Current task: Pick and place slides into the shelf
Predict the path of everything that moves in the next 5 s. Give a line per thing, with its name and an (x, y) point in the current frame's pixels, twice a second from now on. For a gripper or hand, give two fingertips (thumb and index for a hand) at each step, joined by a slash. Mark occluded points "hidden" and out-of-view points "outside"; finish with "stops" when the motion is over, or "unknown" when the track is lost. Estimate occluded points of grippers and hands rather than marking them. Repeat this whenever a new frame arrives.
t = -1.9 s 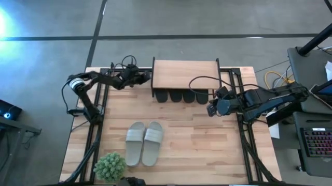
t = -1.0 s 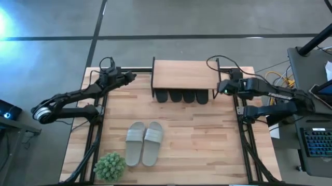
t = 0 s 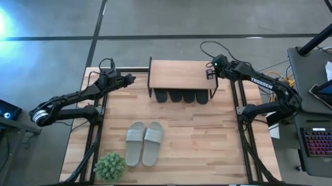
robot's left gripper: (135, 76)/(135, 76) (139, 79)/(139, 79) (148, 77)/(148, 77) (152, 85)/(152, 85) (141, 85)/(141, 85) (145, 102)/(145, 102) (147, 110)/(147, 110) stops
robot's right gripper: (217, 72)/(217, 72) (220, 69)/(220, 69) (229, 73)/(229, 73) (228, 76)/(228, 76) (234, 79)/(234, 79) (224, 104)/(224, 104) (211, 117)/(211, 117) (205, 112)/(205, 112) (201, 105)/(201, 105) (198, 103)/(198, 103) (199, 115)/(199, 115)

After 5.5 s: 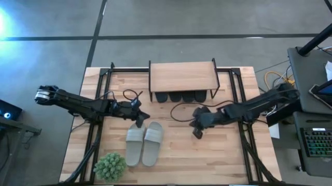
robot's left gripper: (150, 115)/(150, 115) (147, 119)/(148, 121) (134, 131)/(135, 134) (122, 145)/(123, 148) stops
robot's right gripper: (189, 125)/(190, 125) (185, 123)/(187, 117) (175, 131)/(176, 124) (163, 146)/(165, 138) (157, 146)/(158, 139) (154, 141)/(156, 135) (155, 141)/(157, 134) (156, 141)/(158, 134) (156, 141)/(158, 135) (155, 143)/(157, 136) (154, 138)/(156, 133)

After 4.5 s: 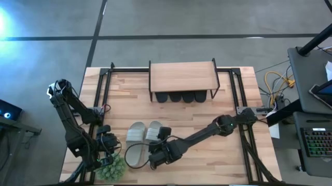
light gray slide sandal: (154, 143) (153, 143) (154, 141) (160, 132) (171, 111) (182, 88) (181, 73) stops
robot's left gripper: (120, 145)/(120, 148) (120, 145)/(120, 148) (120, 145)/(120, 148) (120, 145)/(120, 148) (120, 144)/(121, 147) (122, 133)/(123, 135) (125, 120)/(126, 122) (124, 110)/(126, 112) stops
robot's right gripper: (155, 143)/(157, 136) (154, 138)/(156, 133) (154, 133)/(154, 133) (160, 126)/(161, 126) (172, 102)/(172, 102) (183, 75)/(183, 75) (179, 58)/(179, 58) (172, 60)/(172, 60) (175, 65)/(175, 65) (180, 69)/(181, 66) (181, 67)/(183, 61)

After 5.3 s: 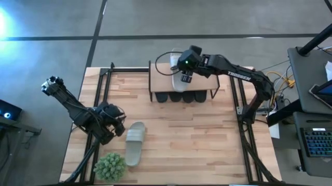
light gray slide sandal: (135, 144) (135, 144) (135, 144) (135, 143) (135, 143) (134, 143) (134, 142) (134, 142) (139, 128) (143, 115) (148, 100)
robot's left gripper: (125, 114)/(126, 116) (125, 114)/(126, 117) (129, 122)/(129, 125) (133, 136)/(134, 139) (132, 142)/(133, 145) (133, 138)/(133, 141) (132, 139)/(133, 144) (133, 134)/(133, 140) (137, 132)/(137, 132) (137, 125)/(137, 125) (143, 85)/(143, 85)
robot's right gripper: (182, 65)/(184, 59) (186, 73)/(188, 67) (188, 89)/(192, 82) (194, 106)/(199, 101) (192, 111)/(197, 105) (191, 111)/(196, 106) (191, 111)/(196, 106) (191, 111)/(196, 106) (191, 111)/(196, 106) (191, 109)/(196, 104) (190, 102)/(196, 97)

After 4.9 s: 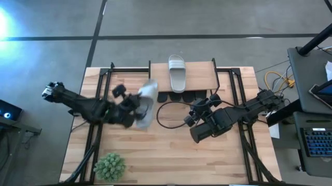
light gray slide sandal: (146, 104) (156, 84) (159, 79) (161, 78) (160, 79) (158, 81) (159, 79) (159, 78) (155, 80) (159, 76) (163, 74)
human hand: outside outside outside outside outside outside outside outside (15, 159)/(13, 166) (50, 93)/(48, 100) (86, 34)/(84, 40)
robot's left gripper: (141, 93)/(141, 93) (154, 73)/(154, 73) (157, 67)/(157, 67) (157, 67)/(157, 67) (156, 66)/(157, 71) (152, 69)/(155, 74) (158, 67)/(160, 71) (152, 64)/(154, 68) (155, 66)/(157, 70) (158, 60)/(161, 64) (156, 65)/(159, 69)
robot's right gripper: (190, 103)/(196, 99) (194, 95)/(200, 91) (196, 94)/(202, 90) stops

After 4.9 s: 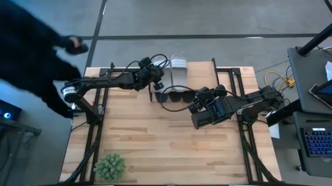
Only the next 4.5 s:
robot's left gripper: (157, 66)/(159, 70) (149, 68)/(153, 71) (137, 73)/(141, 76) (135, 75)/(139, 77) (136, 75)/(139, 78) (140, 78)/(142, 81) (124, 75)/(126, 78) (112, 88)/(110, 92) (114, 96)/(112, 101) (119, 93)/(118, 97)
robot's right gripper: (196, 93)/(203, 89) (198, 91)/(204, 88) (197, 69)/(197, 69) (190, 71)/(190, 71) (185, 73)/(185, 73) (189, 74)/(189, 74) (207, 71)/(207, 71) (197, 102)/(197, 102) (212, 102)/(212, 102) (215, 104)/(215, 104)

